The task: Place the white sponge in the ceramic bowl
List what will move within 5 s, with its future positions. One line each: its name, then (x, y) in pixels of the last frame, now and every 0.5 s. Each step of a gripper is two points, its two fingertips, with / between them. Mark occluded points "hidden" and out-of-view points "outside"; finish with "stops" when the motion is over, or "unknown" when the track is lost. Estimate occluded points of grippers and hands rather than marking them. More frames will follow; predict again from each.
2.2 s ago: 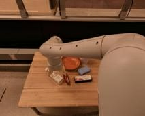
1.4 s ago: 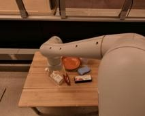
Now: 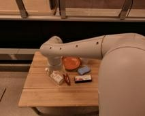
robot's right gripper: (50, 77)/(64, 75) (56, 66)/(70, 65) (62, 60)/(76, 59) (76, 59)/(88, 60) (81, 59)/(93, 61) (81, 60)/(92, 61) (82, 64)/(93, 66) (80, 68)/(90, 70) (81, 70)/(91, 73) (82, 69)/(91, 72) (81, 68)/(90, 71)

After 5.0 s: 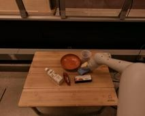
blue sponge: (84, 71) (82, 71) (82, 70) (81, 65) (79, 60) (75, 58) (69, 57) (68, 58) (70, 58) (73, 58) (73, 60)
white plastic cup: (86, 57) (86, 57) (86, 57) (86, 57) (86, 57) (85, 57) (87, 58) (85, 67) (85, 69) stops
robot's right gripper: (81, 68)/(90, 71) (84, 70)/(86, 70) (85, 68)/(86, 69) (86, 62)/(87, 62) (81, 55)/(82, 55) (79, 55)/(79, 55) (72, 54)/(73, 54) (71, 55)/(71, 55) (75, 55)/(77, 55) (72, 55)/(79, 55) (70, 55)/(81, 55)

